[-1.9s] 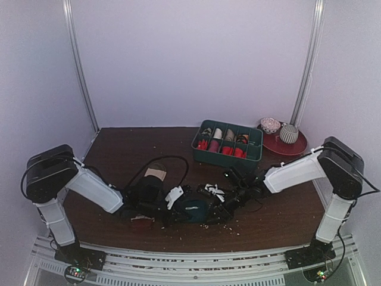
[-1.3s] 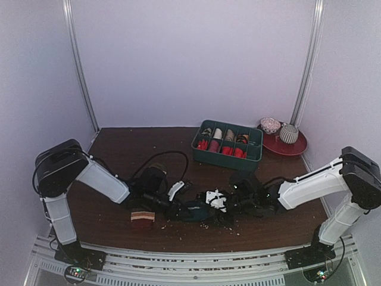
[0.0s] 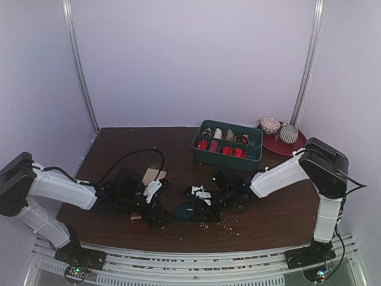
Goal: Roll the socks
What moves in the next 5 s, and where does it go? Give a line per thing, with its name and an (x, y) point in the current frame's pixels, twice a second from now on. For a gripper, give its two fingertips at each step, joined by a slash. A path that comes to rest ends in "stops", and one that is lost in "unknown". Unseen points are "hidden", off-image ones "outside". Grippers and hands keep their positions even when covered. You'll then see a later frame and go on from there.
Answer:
left gripper: (164, 226)/(176, 219) (161, 232)/(175, 222) (170, 230)/(180, 222) (175, 229)/(184, 222) (182, 224)/(188, 219) (190, 219)/(194, 215) (192, 218)/(195, 215) (187, 219)/(192, 214) (180, 220)/(189, 213) (181, 218)/(191, 211) (190, 211)/(195, 207)
right gripper: (194, 218)/(207, 222) (193, 217)/(199, 220) (194, 217)/(200, 220) (195, 216)/(201, 220) (201, 215)/(212, 218) (207, 215)/(225, 219) (212, 218)/(229, 222) (206, 217)/(221, 222) (196, 213)/(210, 217) (196, 213)/(205, 216) (201, 208)/(212, 212)

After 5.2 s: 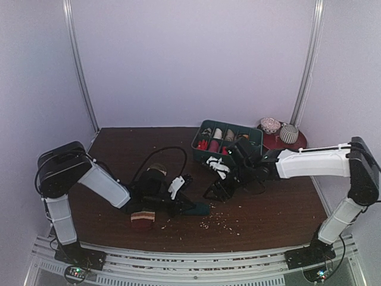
dark teal sock: (195, 209) (196, 209) (197, 208) (198, 208) (199, 208) (203, 191) (225, 147) (246, 126) (251, 133) (253, 136) (254, 138)
left gripper: (190, 210)/(195, 206) (192, 209)/(197, 206) (193, 208)/(197, 205) (194, 208)/(198, 205) (194, 208)/(199, 205) (183, 202)/(193, 194) (171, 195)/(185, 182) (167, 195)/(180, 181) (166, 200)/(179, 187) stops
right gripper: (204, 197)/(221, 202) (221, 168)/(233, 181) (209, 199)/(223, 205) (203, 211)/(216, 214) (202, 209)/(213, 212) (205, 193)/(215, 197) (226, 151)/(233, 157) (245, 131)/(250, 138) (249, 137)/(255, 142) (250, 139)/(257, 143) (251, 141)/(258, 145)

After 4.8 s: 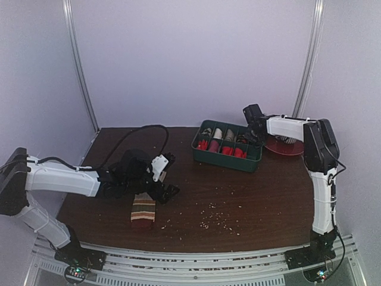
beige striped sock: (147, 197) (147, 197) (147, 197) (147, 197) (147, 197) (147, 197) (147, 197) (147, 197) (148, 197) (159, 194) (165, 192)
left gripper: (166, 201)/(180, 189) (166, 201)/(180, 189) (166, 201)/(180, 189) (162, 196)/(175, 183) (158, 191)/(169, 176) (140, 173)/(145, 156) (128, 182)/(131, 165) (119, 190)/(119, 173) (121, 193)/(123, 176) (135, 210)/(143, 195) (145, 222)/(157, 209)
right gripper: (251, 140)/(257, 144) (251, 142)/(259, 146) (249, 141)/(259, 145) (247, 134)/(258, 140) (245, 127)/(256, 135) (189, 154)/(203, 161) (169, 198)/(190, 201) (151, 234)/(177, 235) (151, 227)/(174, 230) (168, 217)/(182, 220) (178, 210)/(185, 214)

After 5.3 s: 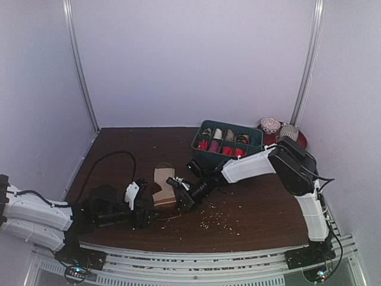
beige striped sock: (166, 193) (166, 193) (165, 193) (165, 193) (165, 193) (164, 193) (164, 193) (165, 195) (175, 207) stops
left gripper: (148, 225)/(160, 212) (155, 233)/(165, 223) (159, 229)/(167, 221) (161, 223)/(167, 216) (160, 222)/(164, 216) (159, 221)/(163, 217) (160, 222)/(164, 217) (159, 221)/(164, 216) (145, 224)/(158, 211) (158, 242)/(174, 231) (157, 228)/(168, 216)
right gripper: (177, 210)/(183, 213) (177, 212)/(182, 215) (176, 213)/(181, 216) (176, 214)/(182, 217) (177, 225)/(191, 227) (179, 226)/(196, 228) (178, 221)/(193, 225) (176, 216)/(191, 222) (179, 232)/(186, 230) stops

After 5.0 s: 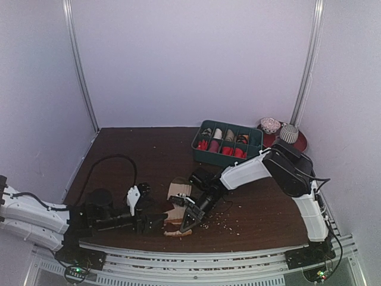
left gripper: (157, 228)/(168, 216) (155, 245)/(172, 235) (157, 248)/(178, 238) (157, 251)/(180, 240) (164, 243)/(181, 235) (174, 232)/(181, 227) (173, 231)/(180, 226) (170, 231)/(178, 226) (164, 232)/(174, 226) (141, 238)/(157, 226) (149, 251)/(164, 240)
right gripper: (180, 232)/(185, 230) (180, 232)/(185, 230) (180, 232)/(185, 230) (180, 232)/(185, 230) (183, 228)/(191, 227) (187, 222)/(199, 223) (190, 233)/(214, 236) (188, 230)/(208, 233) (183, 229)/(202, 233) (180, 232)/(190, 231) (180, 232)/(189, 229)

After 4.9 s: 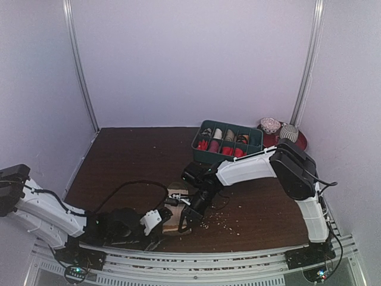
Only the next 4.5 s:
left gripper: (149, 251)/(163, 240) (151, 251)/(167, 240) (159, 244)/(172, 236) (168, 237)/(176, 231) (170, 235)/(178, 231) (167, 238)/(176, 232) (152, 248)/(166, 237) (153, 250)/(170, 238) (155, 248)/(175, 233) (169, 237)/(179, 229)
right gripper: (180, 232)/(189, 229) (180, 232)/(189, 229) (185, 233)/(199, 232) (189, 233)/(209, 234) (188, 232)/(208, 235) (187, 230)/(204, 232) (182, 233)/(193, 231) (182, 233)/(191, 231) (184, 233)/(194, 231) (198, 200)/(215, 206)

